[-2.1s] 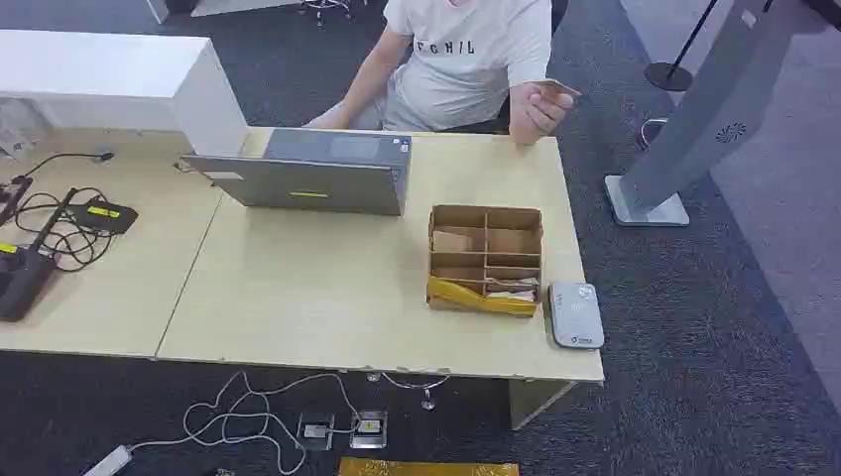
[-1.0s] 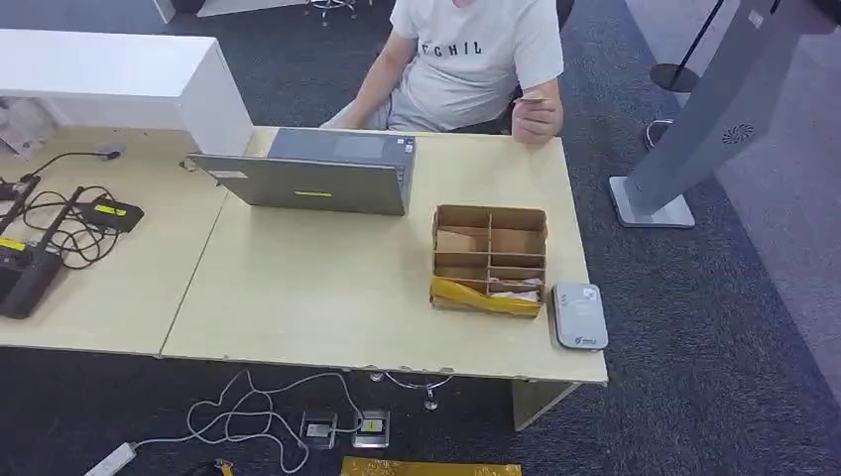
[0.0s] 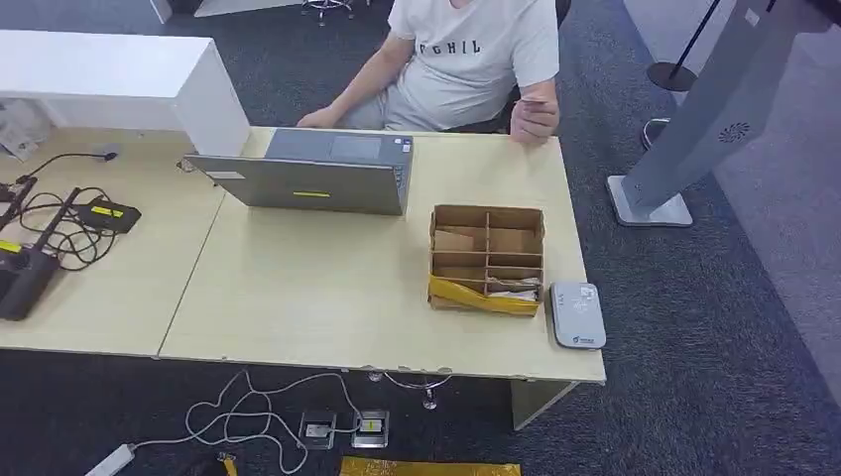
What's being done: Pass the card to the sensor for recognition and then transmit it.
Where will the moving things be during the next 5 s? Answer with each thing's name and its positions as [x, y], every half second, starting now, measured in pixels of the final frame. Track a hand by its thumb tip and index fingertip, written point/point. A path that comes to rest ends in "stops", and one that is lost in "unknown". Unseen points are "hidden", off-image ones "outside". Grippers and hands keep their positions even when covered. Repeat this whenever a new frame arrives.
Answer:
gold patterned card: [534, 101] [531, 95] [531, 91] [565, 92] [625, 116] [654, 139] hidden hidden [700, 126] [699, 152] [687, 191]
five-fingered robot hand: outside outside [748, 123]/[781, 29] [716, 146]/[746, 60] [687, 158]/[710, 70] [668, 157]/[689, 78] [669, 147]/[680, 85] [680, 140]/[682, 95] [689, 137]/[689, 109] [692, 160]/[691, 140] [681, 199]/[679, 180]
human hand on the right: [532, 97]/[530, 105] [530, 91]/[528, 100] [531, 87]/[529, 96] [558, 90]/[569, 100] [623, 111]/[633, 125] [655, 131]/[662, 149] [657, 131]/[665, 151] [603, 124]/[607, 142] [511, 117]/[509, 131] [440, 131]/[440, 141] [427, 141]/[432, 150]

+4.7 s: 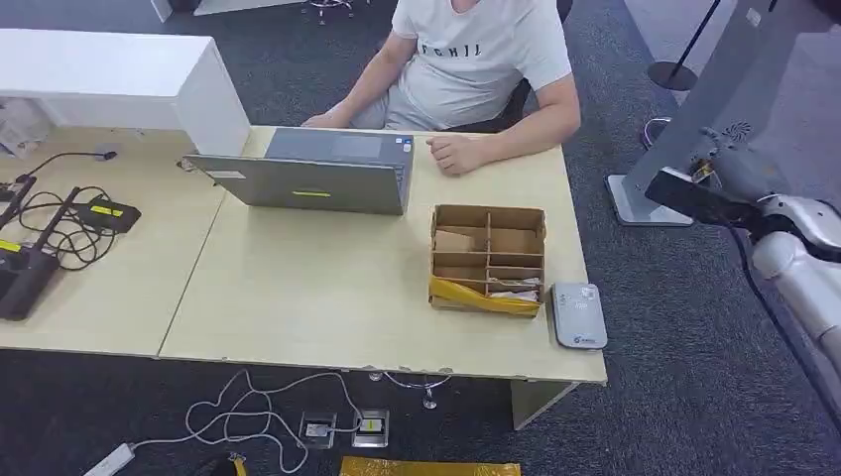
gold patterned card: [699, 175] [679, 202] [648, 251] [631, 284] [627, 294] [625, 295] [625, 295] [624, 296] [611, 304] [587, 276] [622, 101]
five-fingered robot hand: [692, 183]/[691, 163] [674, 210]/[670, 192] [643, 260]/[637, 242] [626, 294]/[619, 276] [621, 303]/[613, 286] [620, 304]/[612, 287] [620, 304]/[612, 287] [620, 304]/[612, 288] [620, 309]/[615, 293] [599, 281]/[591, 266] [635, 109]/[628, 89]
human hand on the right: [428, 141]/[432, 150] [426, 141]/[431, 150] [426, 142]/[429, 152] [426, 143]/[423, 154] [426, 143]/[419, 156] [426, 143]/[419, 156] [426, 143]/[420, 156] [426, 143]/[420, 156] [426, 145]/[420, 156] [424, 143]/[419, 155] [455, 121]/[449, 135]

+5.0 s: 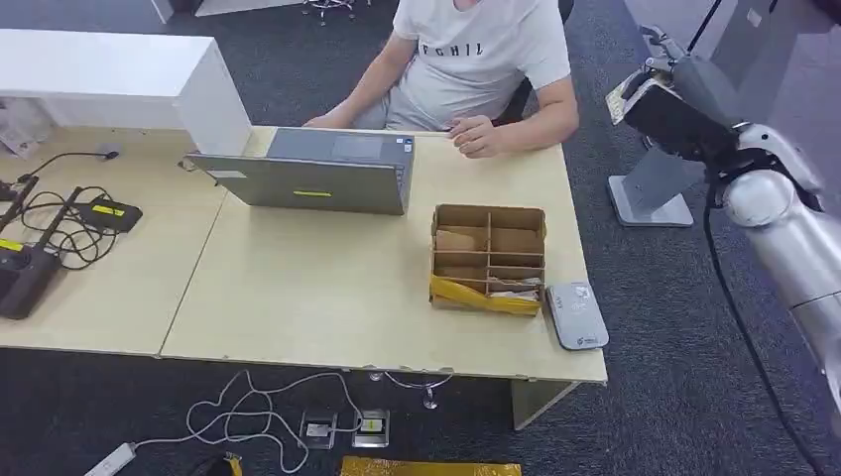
gold patterned card: [622, 101] [618, 114] [615, 128] [547, 137] [479, 145] [459, 155] stops
five-fingered robot hand: [635, 109]/[628, 89] [626, 124]/[620, 103] [618, 138]/[611, 117] [610, 148]/[610, 112] [603, 157]/[609, 107] [615, 161]/[623, 101] [632, 171]/[643, 99] [643, 214]/[658, 138] [640, 276]/[657, 202] [625, 309]/[640, 230] [609, 322]/[621, 242]
human hand on the right: [455, 121]/[449, 135] [530, 118]/[526, 133] [605, 116]/[603, 131] [546, 127]/[547, 140] [487, 138]/[491, 148] [470, 140]/[469, 153] [463, 144]/[457, 158] [460, 152]/[451, 163] stops

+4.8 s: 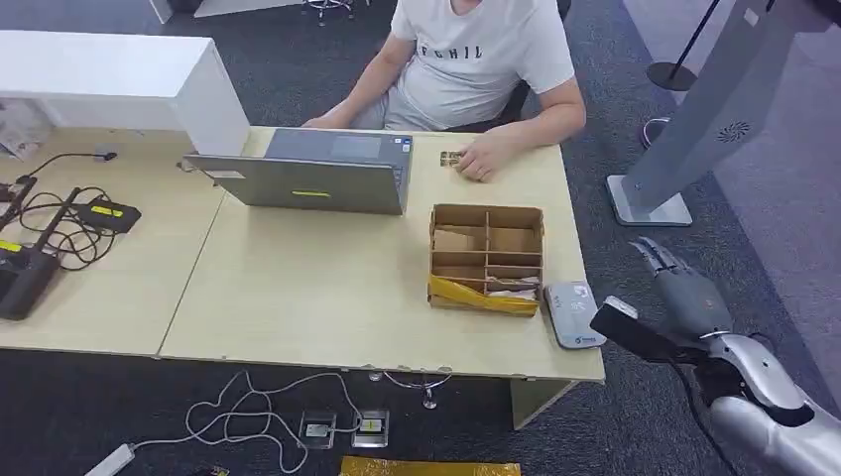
five-fingered robot hand: [616, 322]/[629, 242] [597, 322]/[607, 241] [573, 316]/[580, 236] [541, 300]/[547, 225] [537, 295]/[544, 218] [530, 292]/[537, 217] [523, 289]/[531, 215] [515, 285]/[523, 216] [516, 287]/[524, 221] [523, 283]/[531, 217] [525, 283]/[533, 216]

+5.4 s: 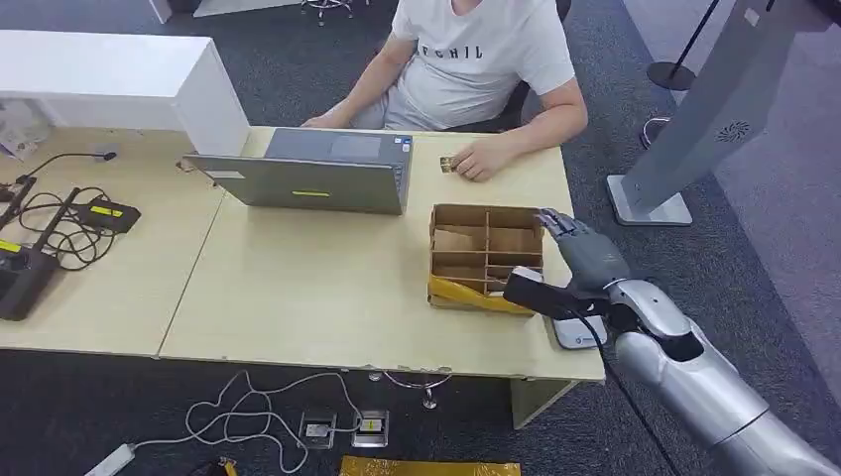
brown card sleeve: [511, 283] [511, 283] [511, 283] [511, 283] [511, 283] [510, 282] [510, 281] [510, 281] [516, 266] [549, 196] [556, 180]
five-fingered robot hand: [527, 284]/[535, 216] [519, 290]/[526, 226] [512, 296]/[519, 236] [507, 296]/[514, 241] [502, 296]/[509, 246] [507, 293]/[509, 260] [513, 289]/[509, 274] [513, 289]/[507, 273] [520, 272]/[514, 257] [559, 193]/[551, 180] [569, 172]/[562, 158]
human hand on the right: [457, 154]/[451, 166] [457, 154]/[451, 166] [457, 154]/[451, 166] [457, 154]/[451, 166] [457, 154]/[451, 166] [457, 154]/[451, 166] [457, 154]/[451, 166] [457, 154]/[451, 166] [457, 153]/[451, 165] [457, 151]/[453, 163] [526, 137]/[536, 153]

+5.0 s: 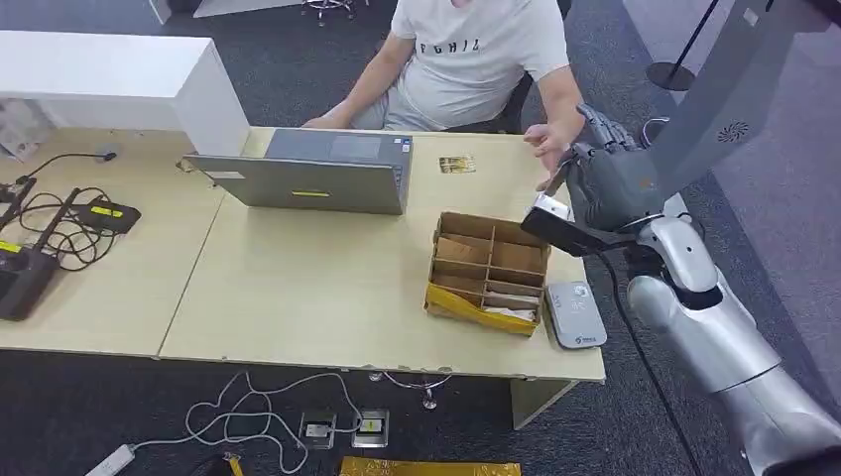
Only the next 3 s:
brown card sleeve: [556, 180] [553, 166] [544, 149] [529, 154] [471, 144] [463, 150] [457, 159]
five-fingered robot hand: [569, 172]/[562, 158] [566, 156]/[560, 142] [560, 145]/[553, 131] [554, 161]/[550, 134] [558, 186]/[566, 109] [633, 183]/[649, 105] [802, 209]/[825, 163]
human hand on the right: [526, 137]/[536, 153] [530, 151]/[543, 168] [524, 145]/[539, 160] [516, 152]/[529, 162] [470, 134]/[476, 147] [465, 142]/[471, 153] [453, 150]/[463, 159]
human hand on the left: [321, 125]/[302, 128] [321, 125]/[302, 128] [321, 125]/[302, 128] [321, 125]/[302, 128] [321, 125]/[303, 127] [330, 124]/[312, 123] [360, 120]/[346, 114]

